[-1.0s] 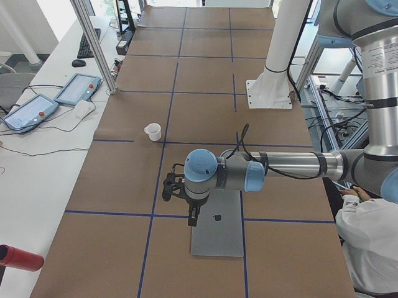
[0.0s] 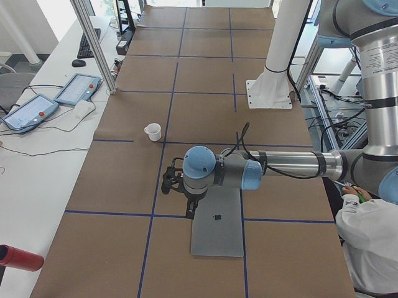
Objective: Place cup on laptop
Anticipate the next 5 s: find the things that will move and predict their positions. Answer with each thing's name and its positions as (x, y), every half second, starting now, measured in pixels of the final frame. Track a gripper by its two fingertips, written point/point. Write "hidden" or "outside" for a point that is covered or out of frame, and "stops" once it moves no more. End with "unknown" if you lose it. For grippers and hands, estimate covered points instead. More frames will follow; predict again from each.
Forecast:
white cup: (154, 132) (154, 132) (154, 132) (154, 132) (154, 132) (153, 132) (149, 131) (144, 130) (158, 149) (184, 182) (199, 199)
robot's left gripper: (190, 213)/(196, 190) (159, 177)/(170, 159) (141, 148)/(152, 134) (133, 128)/(142, 116) (140, 131)/(147, 120) (144, 136)/(150, 126) (146, 133)/(147, 131) (135, 131)/(136, 128) (139, 147)/(140, 144) (170, 184)/(171, 180) (194, 206)/(194, 203)

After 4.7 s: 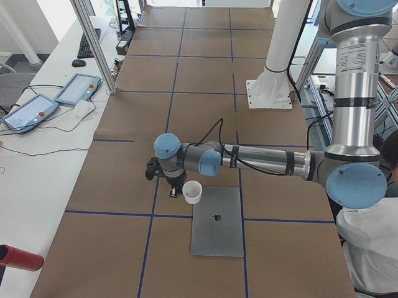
white cup: (192, 192) (202, 201) (212, 210) (217, 214) stops
robot's left gripper: (180, 193)/(181, 190) (198, 210)/(199, 207) (202, 216)/(203, 212) (206, 217)/(207, 213) (207, 219)/(207, 212) (204, 216)/(207, 197) (202, 215)/(207, 194) (203, 224)/(209, 201) (205, 230)/(210, 206) (203, 229)/(208, 205) (203, 227)/(207, 204)

